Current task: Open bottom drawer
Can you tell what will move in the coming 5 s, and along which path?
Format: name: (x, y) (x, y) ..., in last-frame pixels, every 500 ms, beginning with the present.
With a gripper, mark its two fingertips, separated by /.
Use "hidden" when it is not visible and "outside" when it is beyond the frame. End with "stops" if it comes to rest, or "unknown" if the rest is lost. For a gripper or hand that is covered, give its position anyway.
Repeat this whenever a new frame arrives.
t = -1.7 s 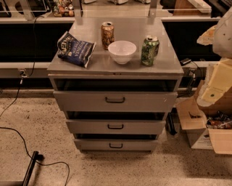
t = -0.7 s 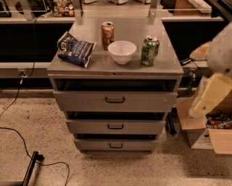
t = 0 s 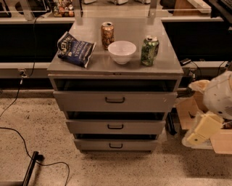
robot gripper with yellow fingers: (189, 86)/(185, 143) (175, 95)/(177, 153) (166, 108)/(169, 165) (159, 122)/(160, 177) (154, 134)/(155, 183) (151, 141)/(152, 185) (148, 138)/(150, 183) (145, 138)/(148, 180) (142, 138)/(146, 179) (140, 140)/(144, 179) (140, 143)/(145, 183)

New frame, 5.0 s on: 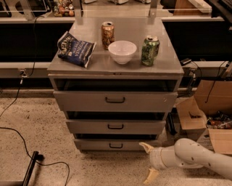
robot gripper with yellow fingers: (140, 143)/(145, 183) (142, 143)/(146, 181) (145, 143)/(146, 179) (144, 145)/(146, 179) (144, 146)/(145, 180) (141, 145)/(143, 177) (139, 144)/(141, 175) (137, 141)/(140, 172) (135, 137)/(138, 166) (137, 137)/(140, 166) (139, 137)/(141, 166)

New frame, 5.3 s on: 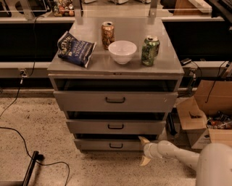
grey bottom drawer: (116, 143) (116, 143) (116, 143) (116, 143) (116, 143) (116, 143) (116, 143) (116, 143) (116, 144) (115, 147) (115, 149)
robot gripper with yellow fingers: (139, 137)/(141, 165) (137, 137)/(140, 165) (136, 137)/(139, 165) (135, 135)/(138, 163) (136, 135)/(138, 161) (136, 135)/(137, 159) (135, 137)/(136, 157) (135, 138)/(135, 156) (134, 141)/(135, 158) (132, 147)/(133, 165) (127, 150)/(130, 172)

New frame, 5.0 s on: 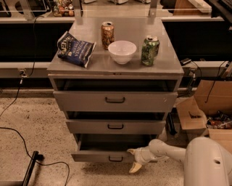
robot gripper with yellow fingers: (127, 150)/(130, 172) (128, 146)/(133, 176) (130, 146)/(134, 176) (132, 148)/(134, 175) (131, 150)/(133, 172) (131, 152)/(132, 169) (131, 154)/(132, 168) (131, 155)/(132, 171) (131, 155)/(135, 178) (132, 149)/(136, 179) (133, 149)/(137, 179)

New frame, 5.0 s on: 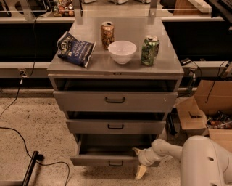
grey bottom drawer: (115, 151) (115, 151) (115, 151) (115, 153) (115, 155) (115, 157) stops
robot gripper with yellow fingers: (133, 149)/(137, 179) (134, 150)/(137, 178) (135, 154)/(137, 175) (134, 157)/(136, 176) (132, 162)/(135, 175) (130, 165)/(135, 181) (127, 165)/(138, 185) (127, 158)/(138, 185) (126, 156)/(136, 184) (126, 158)/(132, 179) (128, 163)/(129, 169)

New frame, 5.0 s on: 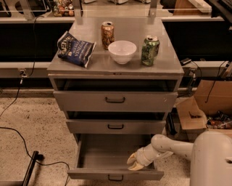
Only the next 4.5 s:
robot gripper with yellow fingers: (128, 163)/(129, 169) (128, 165)/(129, 167) (130, 164)/(130, 166) (131, 163)/(132, 165) (132, 164)/(133, 166) (134, 165)/(134, 167) (133, 166)/(133, 167) (131, 168)/(132, 170) (130, 170)/(131, 172) (129, 171)/(130, 173)

